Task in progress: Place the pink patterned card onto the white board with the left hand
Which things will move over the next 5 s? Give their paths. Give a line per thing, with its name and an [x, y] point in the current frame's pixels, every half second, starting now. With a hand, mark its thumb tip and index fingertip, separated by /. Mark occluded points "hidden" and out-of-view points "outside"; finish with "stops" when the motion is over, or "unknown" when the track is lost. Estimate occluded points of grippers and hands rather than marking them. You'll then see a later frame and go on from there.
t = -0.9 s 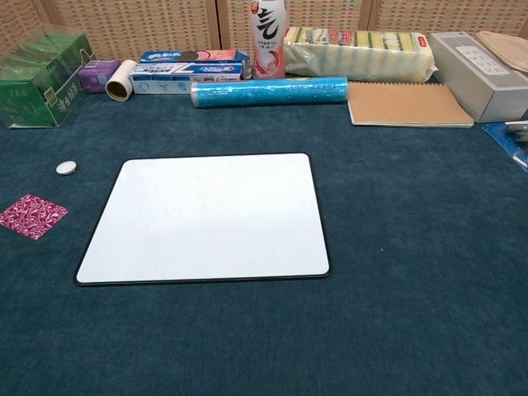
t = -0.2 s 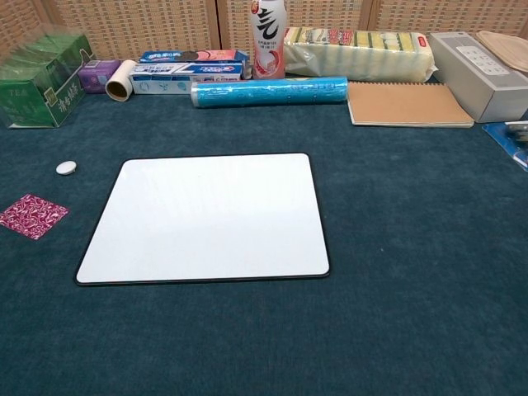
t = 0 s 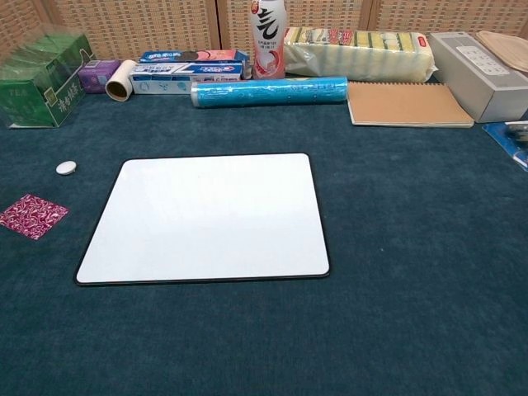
pink patterned card: [33, 216] [33, 216] [33, 216] [33, 216] [33, 214] [32, 201] [52, 181] [126, 167] [170, 195] [188, 205] [188, 205]
left robot hand: outside [0, 224]/[13, 183] [0, 228]/[27, 185] [8, 236]/[44, 194] [18, 236]/[50, 197] [17, 218]/[46, 186] [39, 195]/[65, 167] [115, 179]/[138, 148] [159, 210]/[190, 150] [146, 196]/[176, 129] [84, 177]/[108, 117]

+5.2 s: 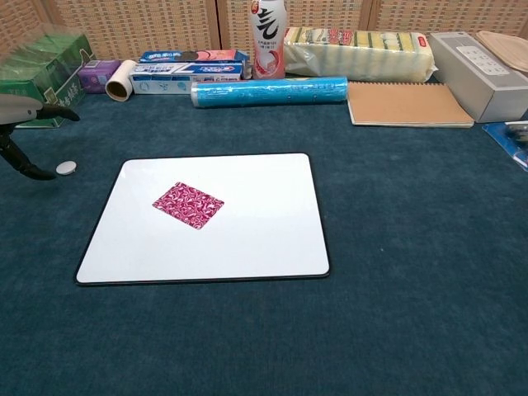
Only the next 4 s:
round white magnet: [66, 167] [66, 167] [66, 167] [66, 168] [66, 169] [78, 165] [136, 182] [174, 196] [182, 200]
left robot hand: [55, 176]/[78, 119] [61, 179]/[74, 152] [66, 174]/[74, 155] [65, 176]/[70, 161] [67, 177]/[66, 163] [79, 172]/[78, 158] [136, 192]/[138, 174] [175, 206]/[174, 187] [183, 202]/[196, 161]

